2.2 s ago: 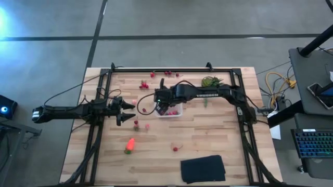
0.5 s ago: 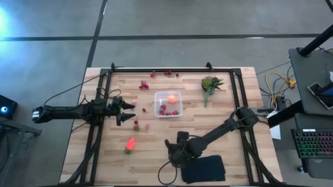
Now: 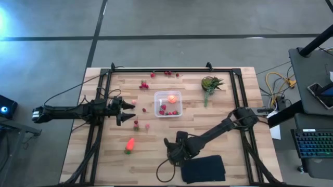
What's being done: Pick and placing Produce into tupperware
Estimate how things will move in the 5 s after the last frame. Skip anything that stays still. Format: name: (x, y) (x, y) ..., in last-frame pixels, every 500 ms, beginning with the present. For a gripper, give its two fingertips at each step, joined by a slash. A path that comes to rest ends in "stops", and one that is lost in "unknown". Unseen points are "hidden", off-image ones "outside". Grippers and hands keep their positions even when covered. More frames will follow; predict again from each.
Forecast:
robot's right gripper: (175, 153)/(176, 145) (175, 152)/(176, 144) (175, 150)/(176, 145) (176, 149)/(176, 146) (171, 144)/(172, 140) (167, 108)/(169, 106) (165, 104)/(170, 99) (152, 119)/(154, 111) (151, 113)/(155, 107) (167, 83)/(173, 80) (177, 77)/(182, 75)

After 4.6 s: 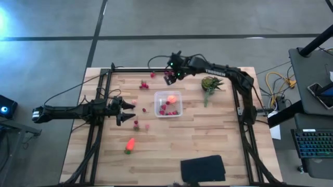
robot's left gripper: (135, 107)/(135, 115) (135, 102)/(135, 109) stops
robot's right gripper: (170, 81)/(176, 78) (176, 77)/(182, 75) (176, 78)/(181, 74) (174, 78)/(180, 75) (176, 78)/(179, 76) (175, 77)/(179, 75) (176, 77)/(178, 76) (171, 78)/(173, 77) (167, 101)/(169, 98) (165, 100)/(169, 93) (172, 73)/(177, 71)

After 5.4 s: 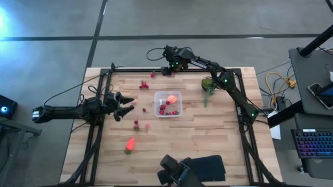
red cherry: hidden (170, 73) (170, 73) hidden hidden hidden hidden (167, 108) stops
robot's right gripper: (168, 74)/(174, 72) (167, 74)/(172, 73) (168, 75)/(172, 74) (168, 75)/(171, 75) (167, 78)/(170, 77) (163, 103)/(165, 100) (161, 100)/(166, 94) (162, 74)/(167, 72) stops

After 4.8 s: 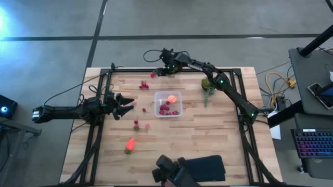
robot's right gripper: (162, 76)/(168, 75) (164, 75)/(167, 74) (164, 74)/(167, 74) (163, 81)/(166, 79) (167, 105)/(168, 102) (169, 108)/(173, 102) (158, 105)/(163, 98) (161, 83)/(166, 77) (176, 103)/(179, 94) (163, 125)/(165, 115) (192, 112)/(191, 104)

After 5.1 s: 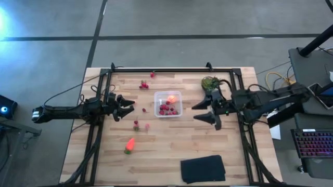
robot's left gripper: (135, 103)/(134, 109) (131, 99)/(126, 105) (138, 91)/(141, 99) (146, 77)/(150, 80) (144, 69)/(151, 72) (145, 72)/(152, 74) (145, 70)/(153, 74) (147, 72)/(155, 75) (151, 75)/(158, 76) stops
robot's right gripper: (193, 117)/(191, 108) (206, 117)/(204, 109) (217, 108)/(215, 101) (215, 111)/(213, 104) (212, 113)/(211, 106) stops

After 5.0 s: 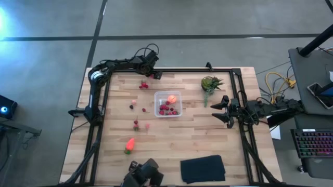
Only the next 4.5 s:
red strawberry: (152, 75) (152, 75) hidden hidden hidden (162, 99) stops
red cherry: (147, 86) (147, 86) hidden hidden hidden hidden hidden hidden hidden (164, 89)
robot's left gripper: (151, 75)/(157, 77) (153, 73)/(156, 74) (154, 74)/(157, 75) (165, 88)/(166, 91) (164, 98)/(167, 105) (142, 82)/(149, 88) (140, 81)/(147, 85) (141, 83)/(148, 86) (142, 81)/(147, 84) (143, 81)/(146, 82)

